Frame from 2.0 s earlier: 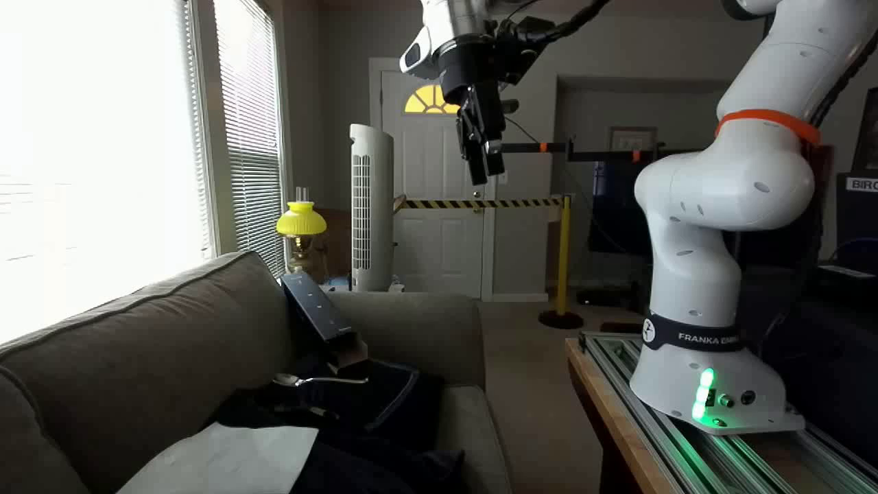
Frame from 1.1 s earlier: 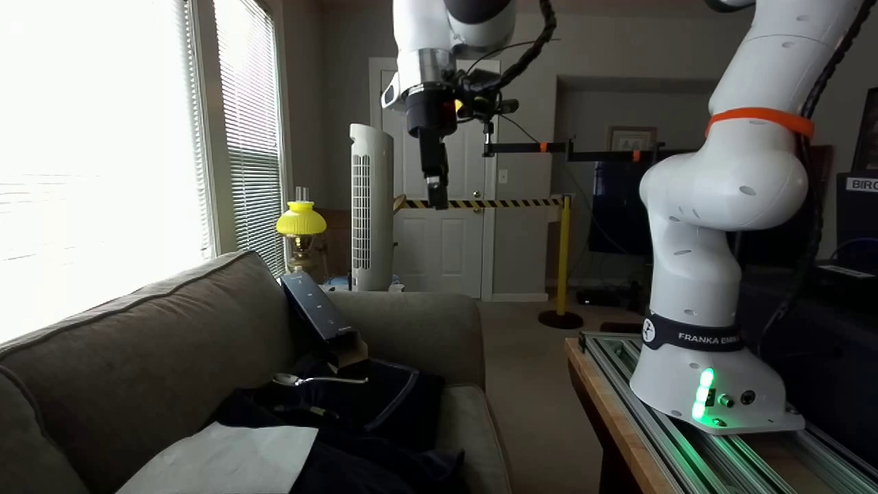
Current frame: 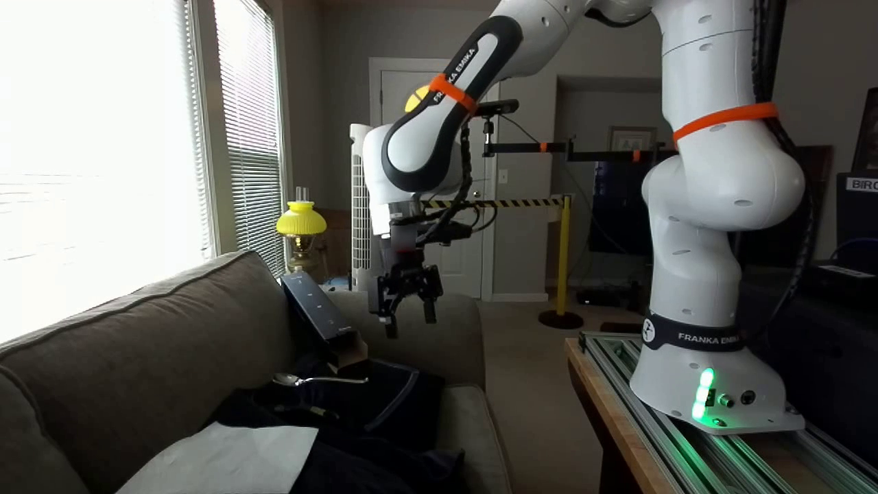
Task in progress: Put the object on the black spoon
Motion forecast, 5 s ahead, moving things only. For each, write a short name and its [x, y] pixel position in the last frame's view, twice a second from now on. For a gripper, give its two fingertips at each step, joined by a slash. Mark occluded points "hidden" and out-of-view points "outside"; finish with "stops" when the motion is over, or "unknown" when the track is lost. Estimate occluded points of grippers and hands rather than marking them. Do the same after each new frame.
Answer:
gripper: [430, 323]/[395, 338] [438, 353]/[399, 368] [433, 351]/[395, 366] [424, 376]/[390, 392] [420, 407]/[387, 425] [402, 427]/[366, 442] [397, 433]/[365, 446] [403, 440]/[374, 452] [406, 439]/[375, 452] [408, 433]/[376, 444] [415, 434]/[384, 445]

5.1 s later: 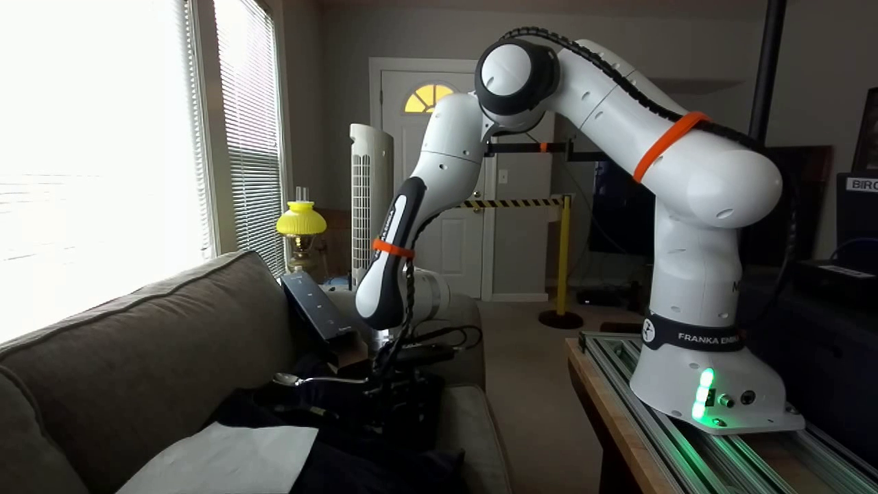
small dark object: [373, 443] [373, 443] [373, 443] [373, 443] [373, 443] [373, 443] [373, 443] [372, 443] [371, 438] [366, 400] [362, 361]
gripper: [415, 434]/[386, 445] [415, 431]/[386, 441] [411, 436]/[382, 446] [406, 442]/[377, 453] [404, 446]/[377, 456] [402, 448]/[379, 456] [398, 452]/[382, 458] [399, 456]/[384, 462] [395, 459]/[386, 463] [393, 445]/[384, 449] [389, 380]/[381, 383]

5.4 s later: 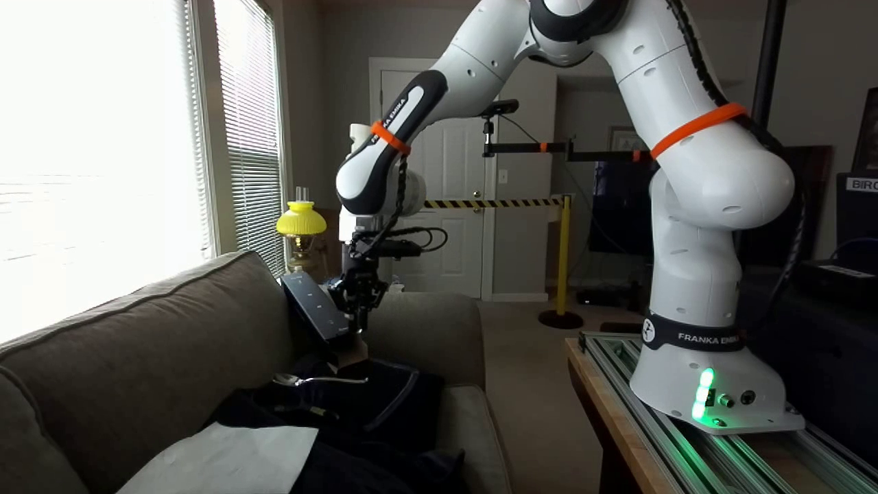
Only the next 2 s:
small dark object: [358, 331] [329, 340] [300, 349] [291, 395] [289, 408]
gripper: [362, 330]/[355, 332] [330, 326]/[322, 327] [307, 348]/[298, 349] [311, 347]/[281, 352] [356, 328]/[322, 336]

